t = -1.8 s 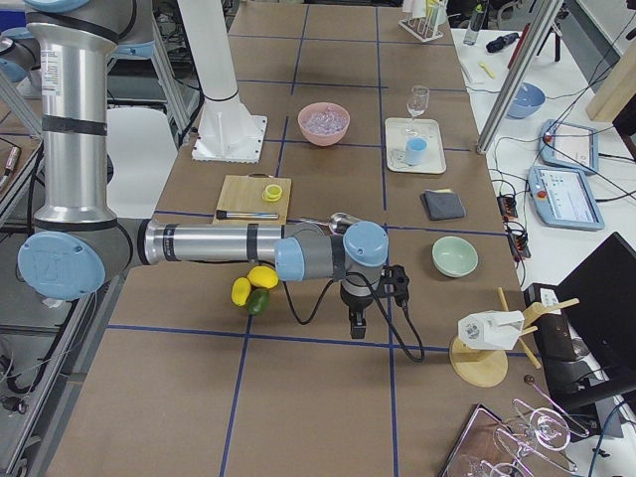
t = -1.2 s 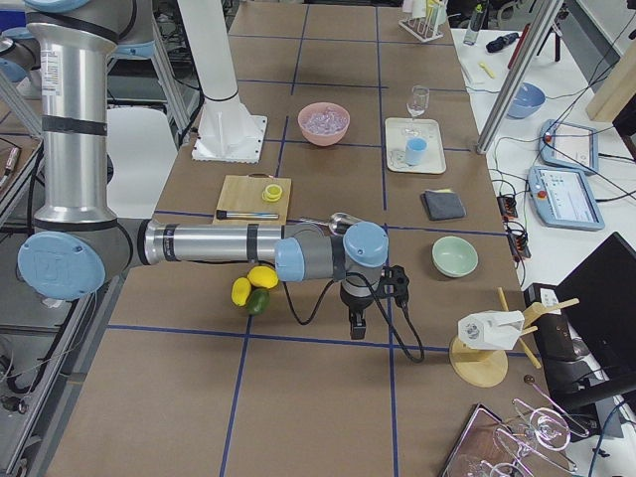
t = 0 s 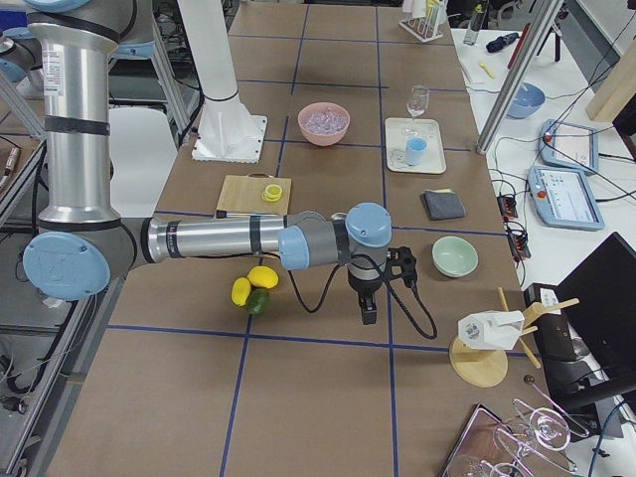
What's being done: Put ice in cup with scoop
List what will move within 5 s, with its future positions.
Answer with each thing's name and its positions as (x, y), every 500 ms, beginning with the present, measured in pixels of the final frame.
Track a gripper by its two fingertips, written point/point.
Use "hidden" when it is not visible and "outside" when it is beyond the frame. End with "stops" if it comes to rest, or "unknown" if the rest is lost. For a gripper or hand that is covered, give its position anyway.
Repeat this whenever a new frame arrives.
robot's left gripper: outside outside outside/(377, 5) (388, 15)/(375, 22) (377, 54)/(360, 58) (358, 90)/(339, 93) (339, 111)/(318, 111) (336, 115)/(316, 115) stops
robot's right gripper: (361, 286)/(366, 319) (364, 281)/(370, 314) (370, 273)/(378, 305) (371, 268)/(380, 299) (371, 261)/(379, 291) (371, 253)/(379, 283) (369, 244)/(378, 273) (369, 240)/(378, 268) (363, 220)/(367, 248) (344, 195)/(343, 220) (327, 196)/(326, 219)

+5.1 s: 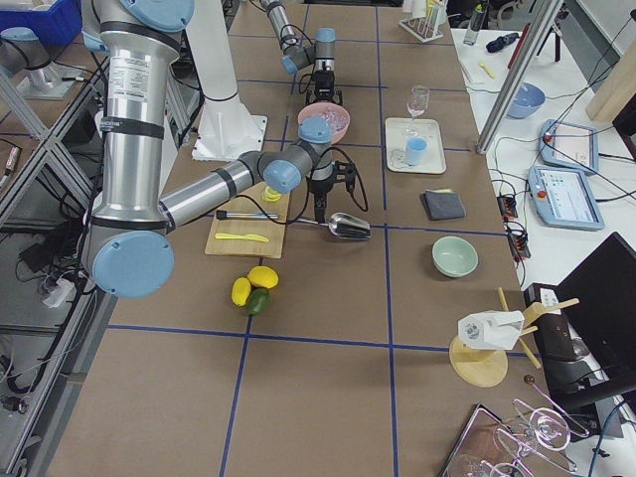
metal scoop: (343, 226) (343, 226) (343, 226) (344, 218) (345, 208) (346, 197) (355, 164) (352, 138) (340, 128) (326, 121) (320, 117)
robot's right gripper: (324, 199)/(323, 222) (310, 207)/(310, 228) (310, 215)/(310, 235) (309, 220)/(309, 230) (308, 221)/(308, 226) (312, 200)/(312, 205) (323, 164)/(324, 168) (325, 148)/(329, 151) (318, 142)/(322, 145) (300, 130)/(305, 133) (288, 120)/(292, 124)

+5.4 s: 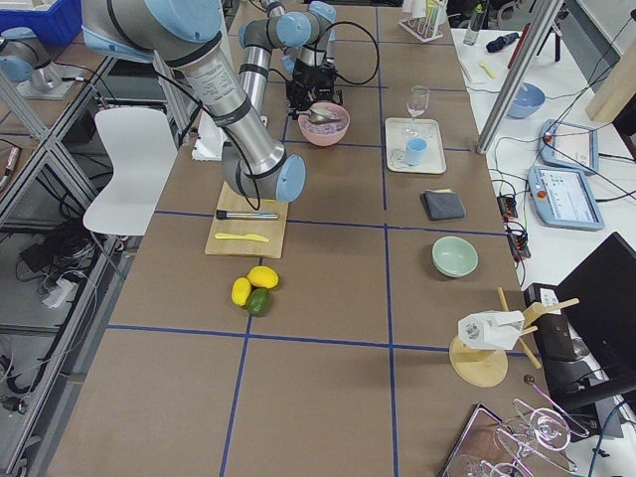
metal scoop: (319, 116) (316, 116) (313, 116) (311, 118) (309, 121) (310, 123) (311, 125) (313, 126) (316, 128) (319, 130) (321, 128)
robot's right gripper: (291, 116)/(294, 119) (293, 113)/(297, 116) (288, 113)/(292, 115) (288, 112)/(293, 114) (288, 116)/(292, 118) (286, 119)/(290, 121) (290, 124)/(294, 126) (294, 129)/(298, 131) (297, 138)/(302, 140) (299, 147)/(303, 149) (300, 150)/(305, 152)

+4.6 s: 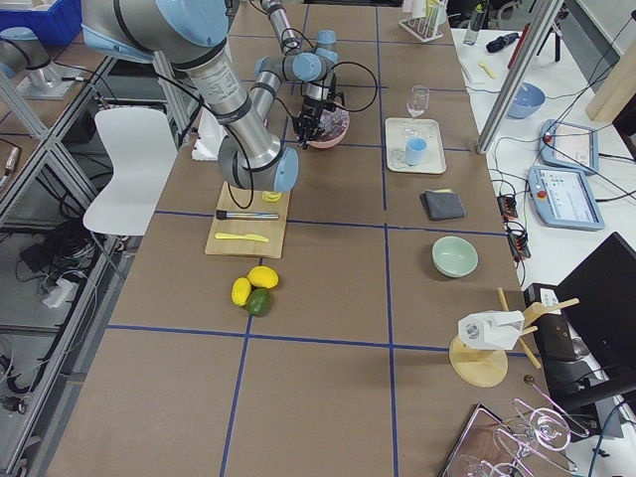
metal scoop: (319, 130) (322, 128) (324, 126) (324, 123) (325, 120) (325, 118) (325, 115) (325, 114) (327, 115) (333, 111) (350, 112)
robot's right gripper: (299, 148)/(304, 150) (300, 149)/(305, 151) (299, 147)/(304, 149) (301, 139)/(306, 141) (304, 130)/(308, 132) (305, 129)/(309, 131) (303, 125)/(308, 127) (302, 120)/(307, 122) (305, 122)/(310, 124) (309, 121)/(314, 124) (324, 120)/(327, 123)

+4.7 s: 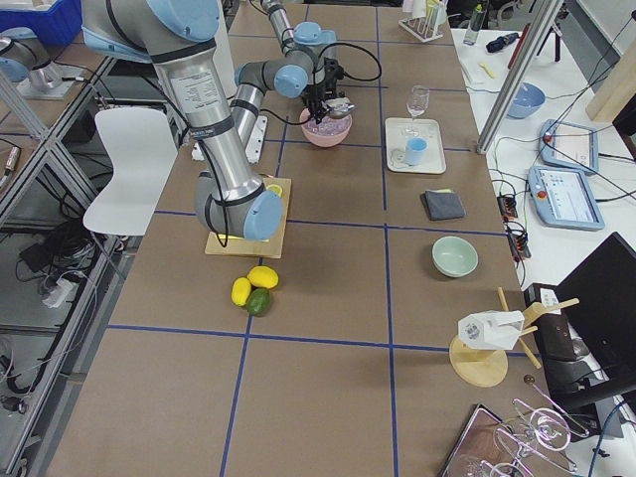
metal scoop: (336, 109) (359, 114) (382, 119) (399, 124) (398, 126) (396, 128) (396, 127) (396, 124) (396, 120) (391, 126) (387, 133)
robot's left gripper: (338, 119)/(317, 120) (338, 119)/(317, 120) (338, 119)/(317, 120) (338, 119)/(317, 120) (338, 120)/(317, 120) (338, 120)/(317, 120) (338, 120)/(317, 120) (338, 120)/(317, 120) (340, 118)/(319, 119) (355, 108)/(334, 110) (376, 86)/(356, 89)
robot's right gripper: (314, 120)/(318, 123) (331, 118)/(334, 122) (357, 119)/(360, 123) (375, 124)/(377, 128) (371, 127)/(373, 131) (370, 122)/(372, 126) (368, 120)/(371, 123) (369, 119)/(371, 122) (371, 115)/(373, 119) (363, 122)/(366, 126) (356, 130)/(358, 134)

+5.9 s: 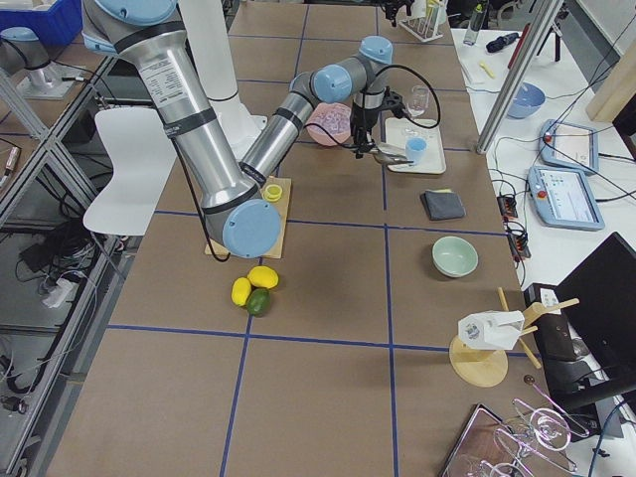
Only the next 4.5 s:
metal scoop: (388, 154) (382, 170) (376, 182) (370, 192) (369, 200) (362, 204) (355, 207) (350, 214) (344, 221) (341, 225)
robot's left gripper: (407, 12)/(394, 22) outside/(384, 9) outside/(366, 1) outside stops
robot's right gripper: (356, 156)/(358, 161) (350, 171)/(352, 176) (339, 182)/(341, 187) (335, 191)/(337, 196) (335, 198)/(336, 204) (333, 201)/(333, 207) (323, 204)/(323, 209) (316, 209)/(316, 214) (310, 219)/(310, 224) (307, 225)/(306, 230)

